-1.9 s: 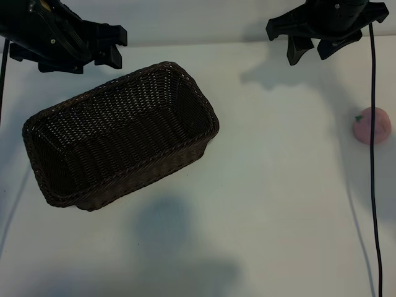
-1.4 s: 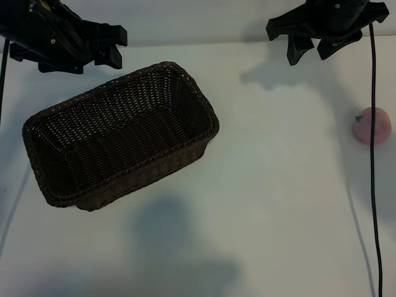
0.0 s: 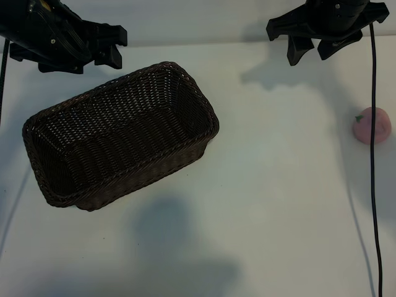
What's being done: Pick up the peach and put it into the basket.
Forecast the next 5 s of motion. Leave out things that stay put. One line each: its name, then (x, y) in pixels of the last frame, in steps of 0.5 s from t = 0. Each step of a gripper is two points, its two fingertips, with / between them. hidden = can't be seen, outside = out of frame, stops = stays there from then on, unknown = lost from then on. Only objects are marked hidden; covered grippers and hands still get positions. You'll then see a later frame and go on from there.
dark brown wicker basket: (121, 135) (121, 135) (121, 135) (121, 135) (121, 135) (121, 135) (130, 132) (140, 124) (150, 108) (160, 92) (174, 97)
robot's left gripper: (87, 66)/(119, 62) (87, 66)/(119, 62) (81, 75)/(114, 70) (29, 145)/(64, 135) (22, 165)/(55, 151) (51, 176)/(80, 162) (67, 174)/(75, 170) (73, 168)/(77, 165) (66, 138)/(70, 136) (75, 108)/(79, 107) (126, 118)/(130, 117)

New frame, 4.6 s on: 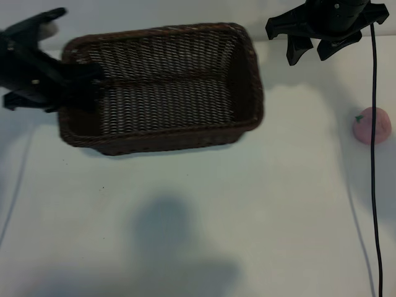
dark brown wicker basket: (161, 88) (177, 99) (192, 110) (199, 114) stops
pink peach: (372, 126) (372, 126) (372, 126) (372, 126) (372, 126) (372, 126) (372, 126) (372, 126) (372, 126) (367, 128) (364, 129)
robot's left gripper: (89, 107)/(93, 106) (128, 122)/(132, 121) (127, 123)/(138, 120) (105, 110)/(137, 102) (69, 78)/(105, 73) (70, 77)/(103, 72) (69, 79)/(102, 75) (69, 82)/(102, 78) (70, 77)/(102, 73) stops
robot's right gripper: (292, 60)/(319, 56) (292, 60)/(319, 56) (292, 60)/(319, 56) (291, 60)/(319, 56) (291, 60)/(319, 56) (292, 60)/(320, 56) (315, 66)/(343, 60) (353, 133)/(378, 132) (358, 110)/(382, 109) (362, 122)/(386, 121) (367, 125)/(371, 125)

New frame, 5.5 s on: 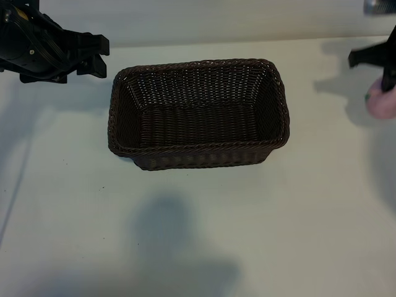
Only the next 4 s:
pink peach: (384, 98) (367, 73) (271, 83) (238, 102) (230, 117) (227, 124) stops
robot's right gripper: (386, 91)/(389, 91) (366, 61)/(368, 61) (262, 71)/(264, 71) (227, 96)/(229, 95) (222, 111)/(226, 110) (205, 98)/(238, 89) (261, 66)/(290, 59) (282, 57)/(312, 52) (284, 57)/(314, 52)

